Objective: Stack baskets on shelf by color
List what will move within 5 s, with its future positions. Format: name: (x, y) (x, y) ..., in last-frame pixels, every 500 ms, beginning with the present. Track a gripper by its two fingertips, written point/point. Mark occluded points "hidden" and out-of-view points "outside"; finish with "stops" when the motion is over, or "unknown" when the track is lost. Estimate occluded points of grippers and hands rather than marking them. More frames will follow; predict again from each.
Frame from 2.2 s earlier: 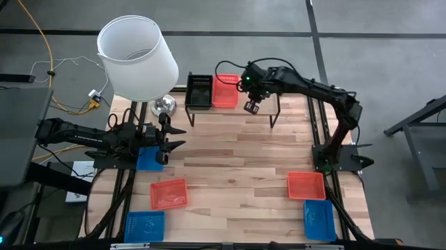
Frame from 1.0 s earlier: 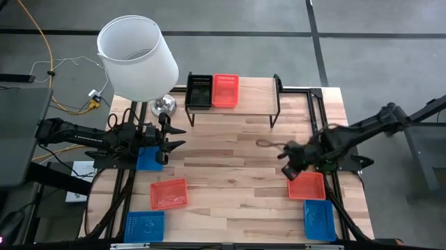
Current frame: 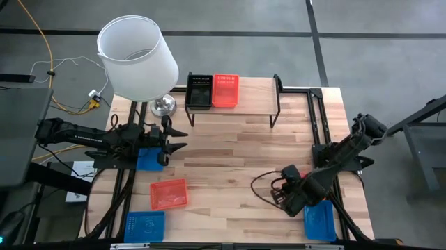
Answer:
red plastic basket: (306, 185) (306, 185) (306, 185) (303, 182) (266, 167) (233, 150) (224, 119) (225, 104) (226, 88) (226, 85) (228, 85)
robot's right gripper: (285, 188)/(285, 188) (283, 187)/(292, 184) (283, 184)/(291, 182) (284, 186)/(285, 186) (257, 185)/(257, 185) (234, 169)/(234, 169) (224, 139)/(224, 139) (224, 107)/(224, 107) (222, 101)/(222, 101) stops

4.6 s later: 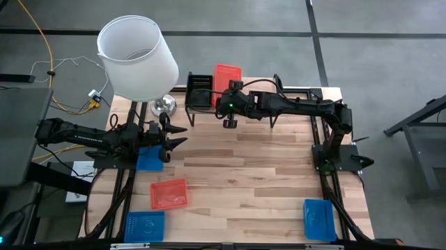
robot's left gripper: (187, 130)/(187, 138) (187, 130)/(187, 138) (187, 130)/(187, 138) (187, 130)/(187, 138) (187, 130)/(187, 138) (187, 130)/(187, 138) (187, 130)/(187, 138) (187, 130)/(187, 138) (187, 130)/(187, 138) (188, 133)/(187, 140) (189, 140)/(188, 148)
robot's right gripper: (222, 101)/(222, 101) (223, 102)/(223, 102) (225, 103)/(225, 103) (226, 104)/(226, 98) (228, 102)/(229, 93) (247, 102)/(247, 100) (248, 93)/(248, 93) (244, 97)/(244, 97) (241, 100)/(241, 100) (257, 112)/(257, 112) (259, 133)/(259, 133)

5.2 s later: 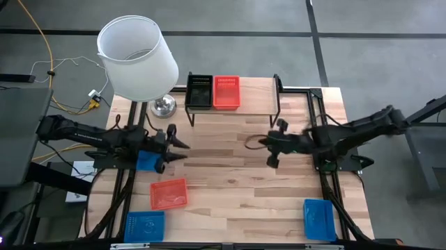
red plastic basket: (169, 194) (169, 194) (168, 194) (167, 194) (186, 164) (210, 127) (230, 97) (228, 91) stops
robot's left gripper: (190, 149)/(188, 156) (188, 181)/(184, 189) (192, 187)/(186, 192) (189, 186)/(183, 191) (189, 186)/(189, 186) (215, 135)/(215, 135) (220, 82)/(220, 82) (223, 75)/(223, 75) (220, 75)/(220, 75) (220, 75)/(220, 75) (222, 78)/(222, 78)
robot's right gripper: (258, 141)/(258, 141) (255, 150)/(255, 150) stops

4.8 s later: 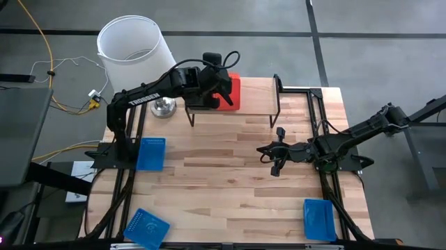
robot's left gripper: (221, 76)/(221, 76) (222, 76)/(222, 79) (221, 72)/(221, 79) (218, 83)/(218, 85) (217, 127)/(217, 127) (200, 152)/(200, 152) (196, 155)/(196, 155) stops
robot's right gripper: (256, 150)/(256, 150) (256, 150)/(256, 150) (256, 150)/(256, 150) (256, 133)/(256, 133) (251, 119)/(251, 119) (243, 110)/(243, 110) (249, 116)/(249, 116) (261, 152)/(261, 152) (278, 183)/(278, 183) (308, 204)/(308, 204) (310, 213)/(314, 206)

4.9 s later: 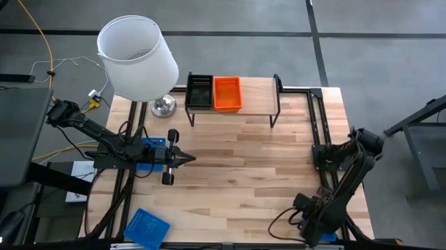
blue plastic basket: (319, 220) (316, 216) (313, 212) (309, 212) (307, 211) (307, 211) (307, 211) (307, 211) (307, 211) (305, 211) (296, 212)
robot's right gripper: (310, 212)/(312, 207) (310, 210)/(314, 200) (308, 207)/(311, 201) (300, 203)/(300, 202) (288, 195)/(288, 195) (299, 200)/(301, 196) (302, 196)/(305, 188) (303, 196)/(307, 188) (304, 194)/(307, 185) (304, 195)/(307, 188) (304, 194)/(304, 194)

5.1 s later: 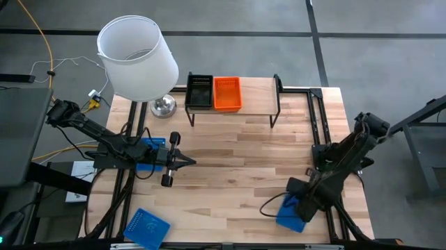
blue plastic basket: (295, 212) (262, 176) (261, 122) (265, 105) (260, 102) (258, 99) (256, 98) stops
robot's left gripper: (196, 162)/(196, 162) (196, 162)/(196, 162) (198, 157)/(198, 157) (201, 140)/(201, 140) stops
robot's right gripper: (299, 193)/(299, 193) (263, 157)/(263, 157) (258, 104)/(258, 104) (262, 88)/(262, 88) (257, 86)/(257, 86) (255, 86)/(255, 84) (256, 81)/(257, 74) (270, 90)/(271, 85) (266, 120)/(266, 119) (259, 115)/(259, 115) (254, 113)/(254, 113)

